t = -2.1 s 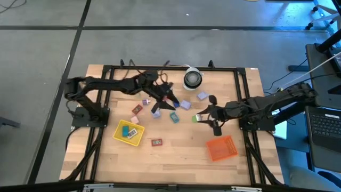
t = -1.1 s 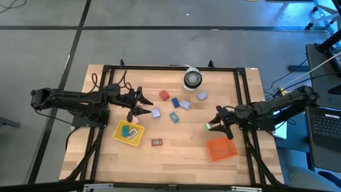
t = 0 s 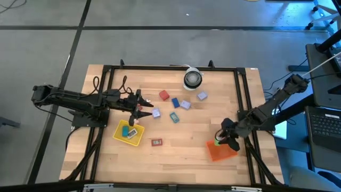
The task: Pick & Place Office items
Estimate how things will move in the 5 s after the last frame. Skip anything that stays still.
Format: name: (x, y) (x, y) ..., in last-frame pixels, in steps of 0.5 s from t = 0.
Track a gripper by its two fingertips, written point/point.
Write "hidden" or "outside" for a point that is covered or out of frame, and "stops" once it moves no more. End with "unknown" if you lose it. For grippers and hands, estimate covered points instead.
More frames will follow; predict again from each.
robot's left gripper: (154, 107)/(152, 114) (154, 106)/(153, 113) (154, 105)/(153, 112) (154, 106)/(153, 112) (154, 106)/(153, 113) (153, 106)/(153, 113) (153, 99)/(154, 106) (151, 93)/(153, 100) stops
robot's right gripper: (219, 143)/(219, 139) (221, 149)/(221, 145) (220, 150)/(221, 145) (220, 150)/(221, 145) (219, 151)/(220, 143) (214, 141)/(215, 133) (207, 106)/(214, 100) (200, 102)/(209, 97) (199, 104)/(206, 97) (202, 102)/(203, 93) (204, 100)/(205, 90)

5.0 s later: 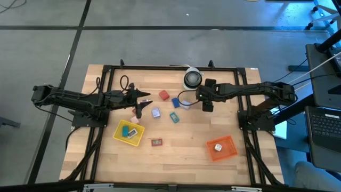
robot's right gripper: (204, 100)/(205, 90) (206, 101)/(205, 92) (204, 100)/(202, 91) (201, 103)/(199, 93) (200, 103)/(199, 94) (200, 105)/(200, 96) (200, 104)/(201, 96) (204, 104)/(203, 95) (209, 106)/(207, 97) stops

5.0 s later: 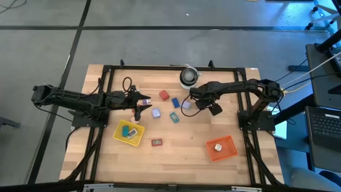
lavender power adapter: hidden hidden hidden hidden hidden hidden hidden (176, 107) (186, 101) (201, 105) (212, 124)
robot's right gripper: (212, 106)/(207, 98) (211, 105)/(205, 97) (213, 106)/(207, 98) (215, 105)/(210, 97) (216, 106)/(213, 98) (216, 104)/(215, 101) (207, 111)/(207, 107) (182, 113)/(183, 111) (178, 101)/(179, 97) (203, 105)/(204, 102) (211, 125)/(210, 121)

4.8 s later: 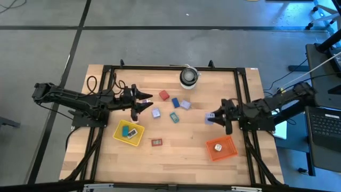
lavender power adapter: (209, 118) (217, 131) (218, 147) (217, 149) (214, 150) stops
robot's left gripper: (153, 96)/(153, 103) (153, 100)/(153, 107) (153, 100)/(153, 107) (153, 100)/(153, 107) (154, 101)/(153, 107) (162, 100)/(162, 108) (174, 99)/(173, 107) (183, 100)/(181, 108) stops
robot's right gripper: (208, 120)/(208, 116) (216, 134)/(216, 130) (217, 148)/(217, 144) (216, 150)/(217, 146) (214, 150)/(216, 143) (208, 148)/(209, 140) (202, 131)/(206, 124) (203, 131)/(206, 124) (202, 130)/(206, 123) (201, 128)/(204, 121) (200, 129)/(203, 122)

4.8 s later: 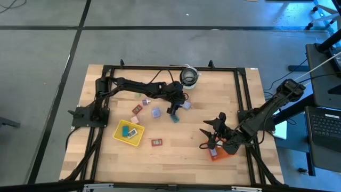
teal eraser: (174, 117) (174, 117) (174, 117) hidden hidden hidden hidden hidden hidden hidden (161, 109)
robot's left gripper: (184, 99)/(182, 107) (183, 95)/(181, 103) (173, 113)/(168, 119) (176, 116)/(171, 121) (176, 115)/(171, 121) (177, 115)/(172, 121) (177, 116)/(172, 122) (176, 118)/(172, 122) (176, 114)/(173, 118) (175, 110)/(173, 115) (162, 106)/(161, 111)

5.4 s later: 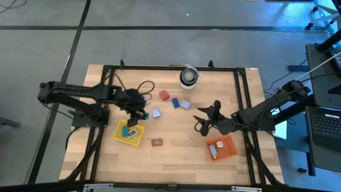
teal eraser: (144, 116) (131, 131) (131, 131) hidden hidden hidden hidden hidden hidden hidden hidden
robot's left gripper: (145, 114)/(145, 119) (131, 128)/(131, 133) (130, 128)/(130, 133) (130, 126)/(130, 133) (129, 126)/(130, 134) (129, 126)/(130, 133) (129, 126)/(130, 134) (128, 127)/(129, 135) (131, 128)/(130, 136) (133, 128)/(132, 135) (135, 126)/(135, 132)
robot's right gripper: (193, 116)/(198, 109) (191, 110)/(196, 103) (195, 102)/(200, 97) (190, 107)/(196, 101) (188, 109)/(193, 102) (186, 109)/(192, 102) (186, 108)/(191, 100) (184, 108)/(189, 101) (183, 109)/(187, 103) (183, 109)/(186, 104) (186, 106)/(189, 100)

